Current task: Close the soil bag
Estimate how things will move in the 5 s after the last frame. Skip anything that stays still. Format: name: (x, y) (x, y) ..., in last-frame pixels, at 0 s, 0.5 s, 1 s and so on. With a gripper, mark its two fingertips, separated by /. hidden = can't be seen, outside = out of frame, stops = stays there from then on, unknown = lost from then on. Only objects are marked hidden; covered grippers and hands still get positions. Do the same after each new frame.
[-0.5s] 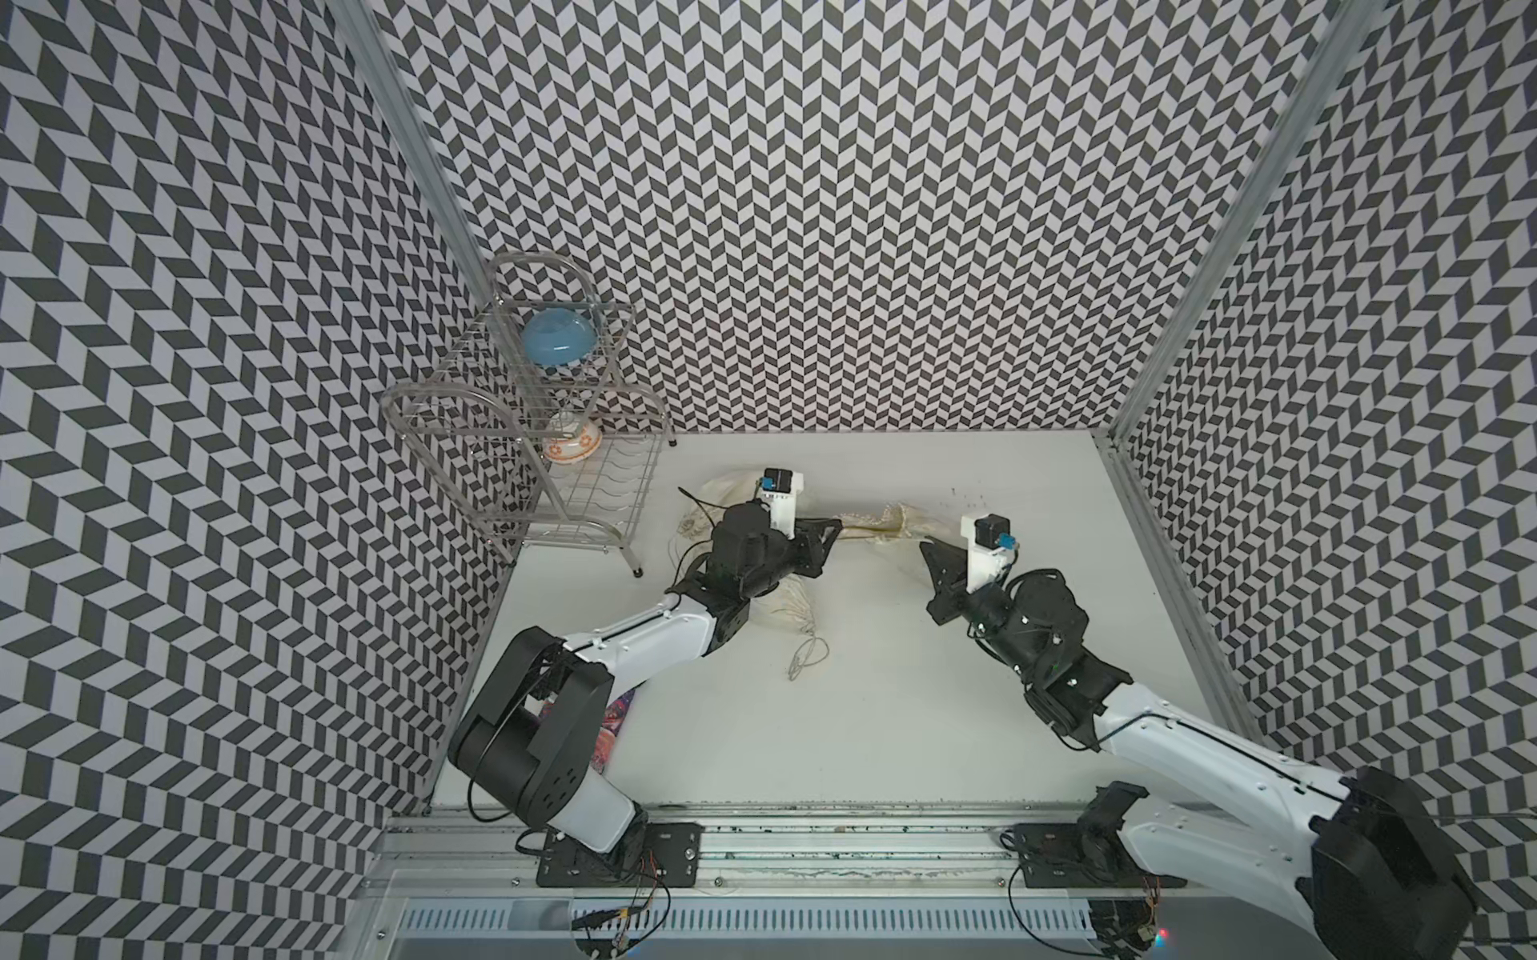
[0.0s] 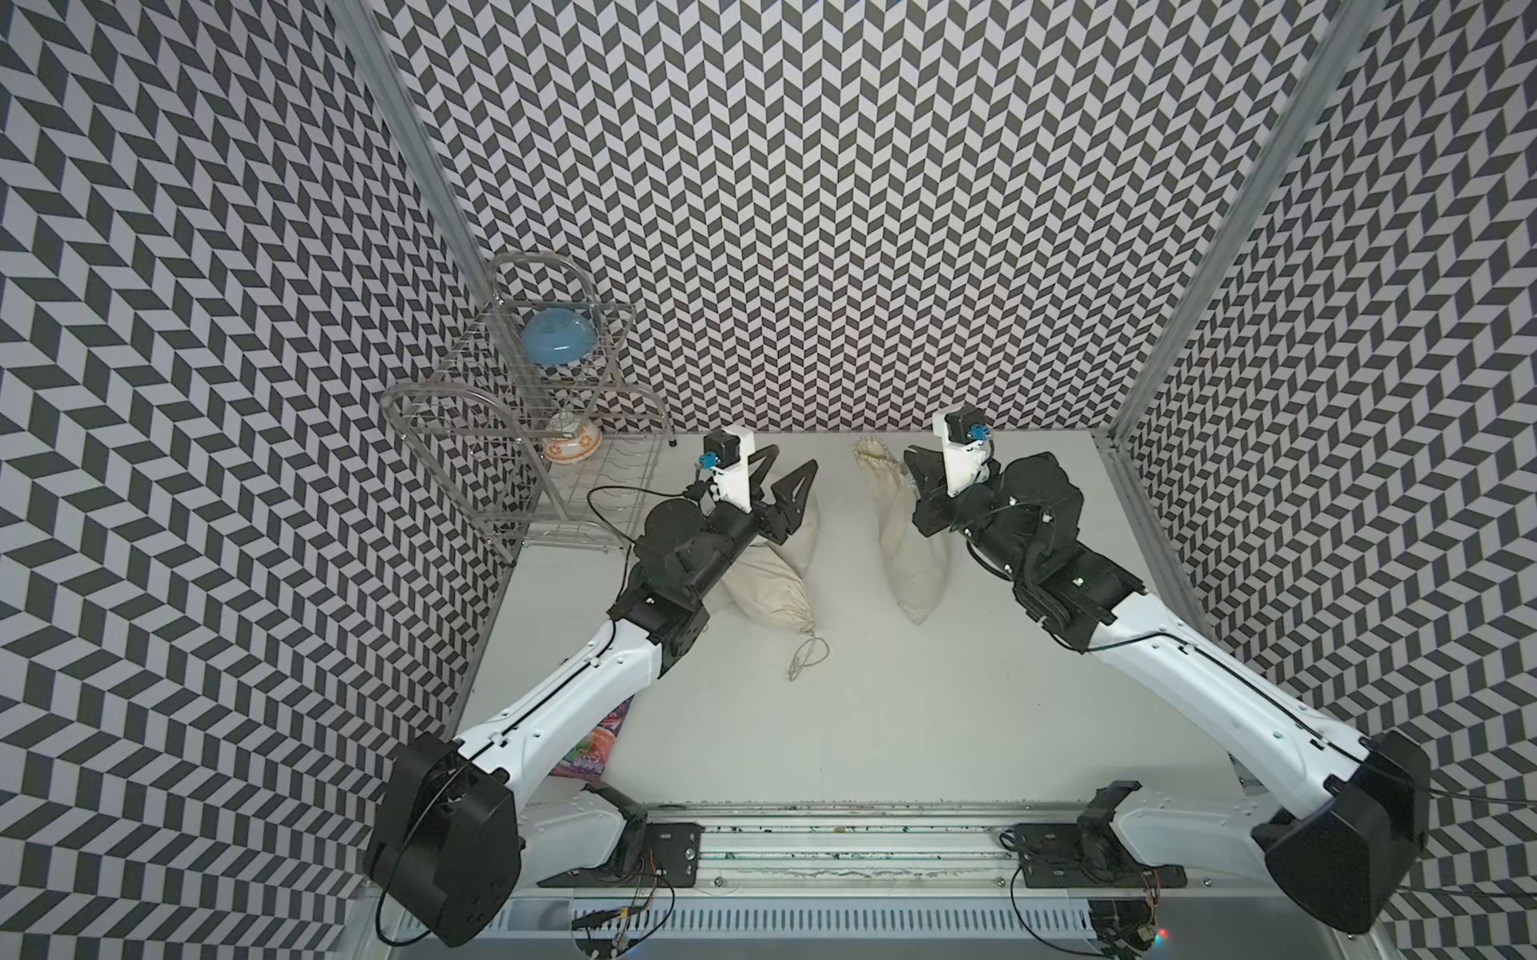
cream drawstring soil bag: (910, 542) (888, 559) (865, 576) (843, 593) (847, 583) (850, 577) (849, 579) (855, 570) stops
robot's left gripper: (780, 451)/(816, 466) (851, 454)/(879, 479) (874, 466)/(879, 471) (879, 482)/(889, 487) (861, 506)/(878, 511) (818, 487)/(865, 510) (869, 433)/(905, 459) (879, 431)/(881, 432) (879, 431)/(880, 432) (882, 436)/(883, 436) (887, 444)/(888, 445)
robot's right gripper: (904, 454)/(905, 453) (888, 444)/(889, 443) (880, 452)/(881, 452) (935, 462)/(937, 462) (974, 460)/(976, 460) (918, 425)/(919, 424) (898, 429)/(898, 428) (917, 470)/(939, 454) (886, 510)/(918, 483) (891, 484)/(924, 462) (862, 500)/(889, 468)

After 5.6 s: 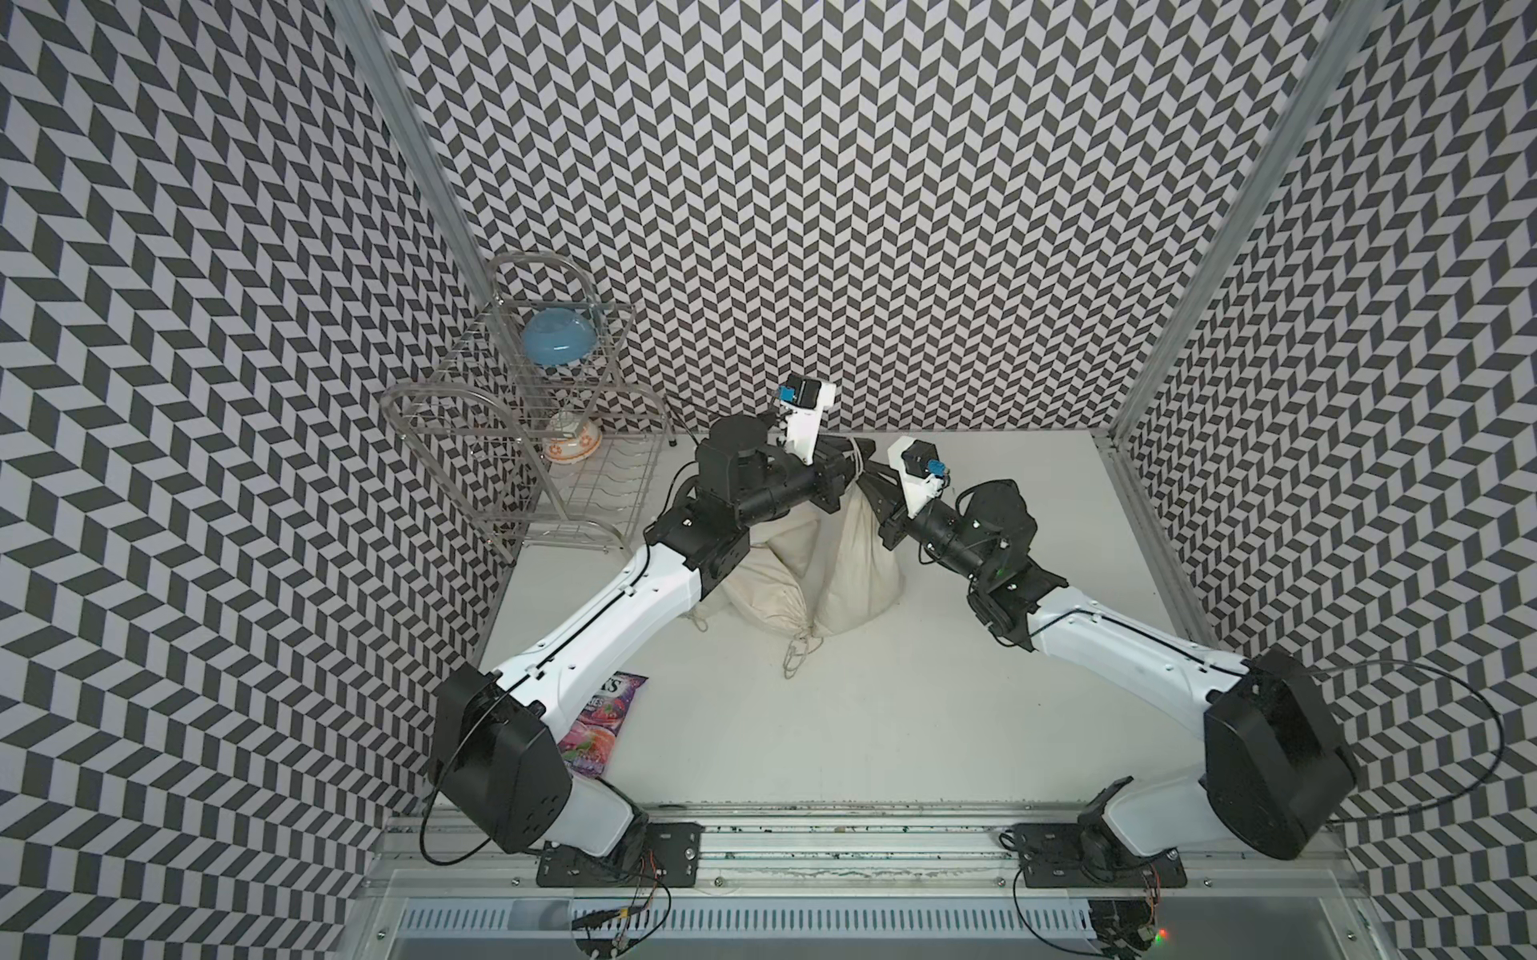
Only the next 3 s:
robot's left gripper: (872, 444)/(873, 444) (848, 431)/(849, 431) (850, 438)/(851, 438) (780, 495)/(781, 495) (698, 544)/(706, 541) (610, 563)/(670, 545) (593, 578)/(656, 565)
robot's right gripper: (856, 471)/(863, 465) (849, 456)/(856, 451) (873, 450)/(879, 446) (839, 490)/(844, 486) (899, 509)/(917, 502) (1014, 535)/(1075, 550) (1031, 570)/(1096, 583)

